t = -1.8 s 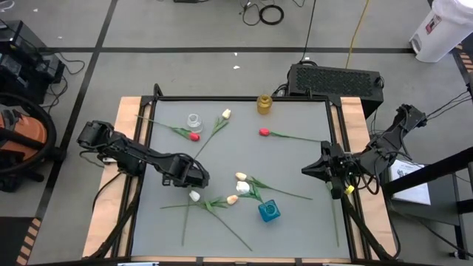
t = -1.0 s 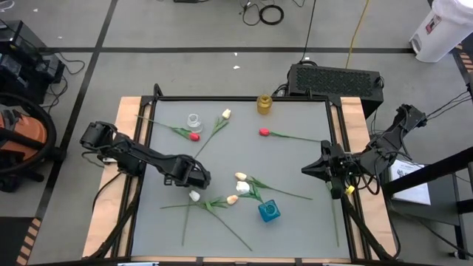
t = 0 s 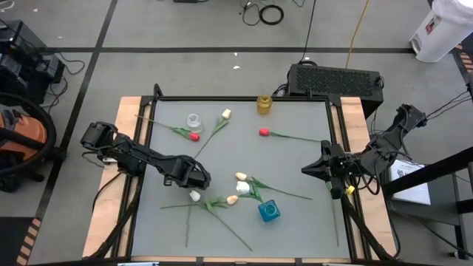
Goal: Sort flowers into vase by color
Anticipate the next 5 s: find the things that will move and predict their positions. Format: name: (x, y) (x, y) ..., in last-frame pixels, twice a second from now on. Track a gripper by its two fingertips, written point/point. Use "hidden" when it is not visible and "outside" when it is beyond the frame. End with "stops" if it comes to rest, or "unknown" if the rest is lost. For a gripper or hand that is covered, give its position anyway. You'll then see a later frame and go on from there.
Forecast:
white tulip: (190, 201) (188, 202) (184, 201) (186, 189) (194, 161) (208, 133) (223, 113) (231, 107) (240, 104) (246, 105) (252, 105)
robot's left gripper: (191, 183)/(192, 183) (190, 186)/(191, 186) (187, 183)/(187, 183) (189, 171)/(189, 171) (198, 148)/(198, 148) (213, 121)/(213, 121) (226, 99)/(226, 99) (230, 92)/(230, 92) (242, 97)/(242, 97) (242, 93)/(242, 93) (256, 99)/(256, 99)
robot's right gripper: (302, 171)/(302, 171) (302, 171)/(302, 171) (302, 171)/(302, 171) (302, 171)/(302, 171) (303, 170)/(302, 169) (306, 158)/(306, 158) (306, 147)/(306, 146) (299, 138)/(299, 138) (282, 124)/(283, 124) (272, 124)/(273, 123) (269, 122)/(271, 117)

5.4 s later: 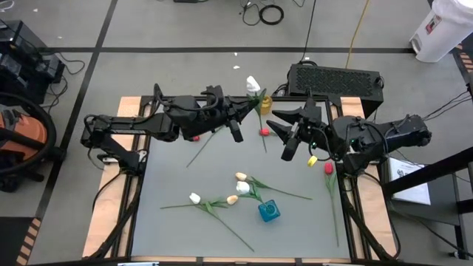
white tulip: (259, 108) (259, 107) (262, 113) (263, 117) (265, 120) (266, 123) (268, 122) (274, 120) (301, 111) (328, 103) (341, 106)
robot's left gripper: (258, 100)/(258, 100) (259, 100)/(259, 100) (262, 107)/(262, 107) (268, 116)/(268, 116) (268, 115)/(268, 116) (268, 116)/(268, 116) (268, 116)/(268, 116) (267, 117)/(269, 121) (249, 111)/(251, 115) (206, 103)/(210, 106) (176, 110)/(180, 112)
robot's right gripper: (267, 120)/(272, 112) (260, 122)/(266, 112) (258, 122)/(264, 112) (257, 126)/(261, 116) (257, 127)/(261, 118) (259, 124)/(260, 121) (262, 122)/(262, 121) (266, 116)/(266, 116) (291, 106)/(291, 106) (321, 103)/(321, 103) (331, 108)/(331, 108)

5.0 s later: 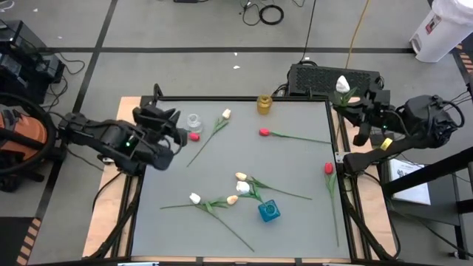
white tulip: (341, 106) (319, 128) (301, 148) (288, 163) (280, 170) (278, 172) (277, 173) (274, 173) (270, 173) stops
robot's left gripper: (176, 110)/(180, 112) (175, 125)/(180, 127) (176, 135)/(180, 137) stops
robot's right gripper: (331, 108)/(331, 108) (309, 129)/(309, 129) (294, 149)/(294, 149) (281, 167)/(281, 167) (273, 172)/(273, 172) (271, 173)/(271, 173) (270, 174)/(270, 174) (269, 174)/(269, 174) (265, 171)/(265, 171) (261, 174)/(261, 174) (261, 175)/(261, 175)

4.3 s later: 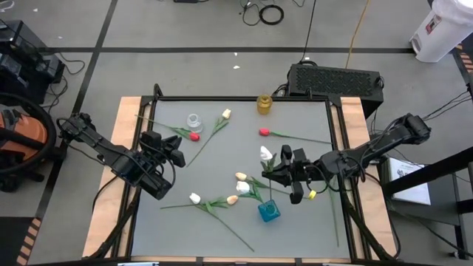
white tulip: (268, 173) (268, 175) (268, 177) (267, 179) (265, 180) (263, 183) (261, 191) (262, 197) stops
robot's left gripper: (178, 136)/(181, 138) (178, 136)/(181, 138) (178, 136)/(182, 138) (178, 137)/(182, 138) (179, 137)/(183, 139) (179, 137)/(183, 139) (179, 138)/(183, 140) (179, 139)/(183, 141) (182, 144)/(186, 145) (197, 167)/(200, 167) (204, 197)/(207, 197)
robot's right gripper: (262, 173)/(262, 173) (261, 175)/(261, 175) (261, 177)/(261, 177) (261, 179)/(261, 179) (257, 183)/(257, 183) (257, 185)/(257, 181) (258, 188)/(256, 181) (263, 189)/(262, 180) (278, 179)/(275, 170) (290, 162)/(288, 152) (296, 154)/(295, 145)

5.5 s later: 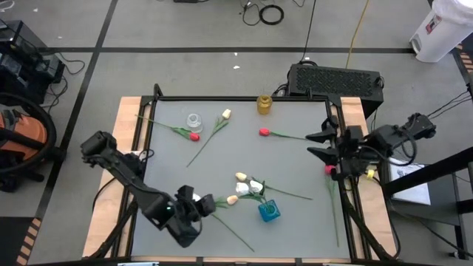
robot's left gripper: (212, 207)/(215, 206) (219, 201)/(222, 200) (210, 205)/(213, 208) (203, 207)/(202, 211) (209, 210)/(207, 214) (210, 213)/(208, 217) (214, 208)/(212, 212) (212, 213)/(210, 217) (216, 214)/(212, 222) (218, 211)/(213, 221) (216, 206)/(212, 216)
robot's right gripper: (308, 148)/(306, 137) (328, 137)/(325, 127) stops

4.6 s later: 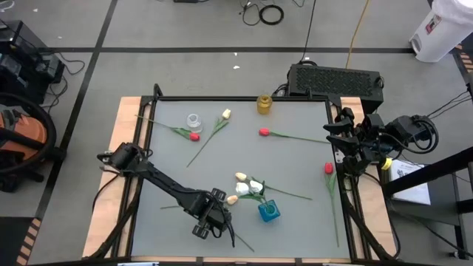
white tulip: (217, 219) (217, 219) (217, 219) (217, 219) (217, 220) (218, 219) (217, 218) (214, 214) (211, 211) (209, 208) (212, 211)
robot's left gripper: (217, 211)/(213, 221) (216, 206)/(212, 216) (213, 209)/(209, 219) (214, 211)/(211, 221) (212, 214)/(211, 218) (211, 216)/(211, 216) (208, 213)/(208, 213) (208, 210)/(208, 210) (201, 206)/(201, 206) (196, 202)/(196, 202) (185, 197)/(185, 197)

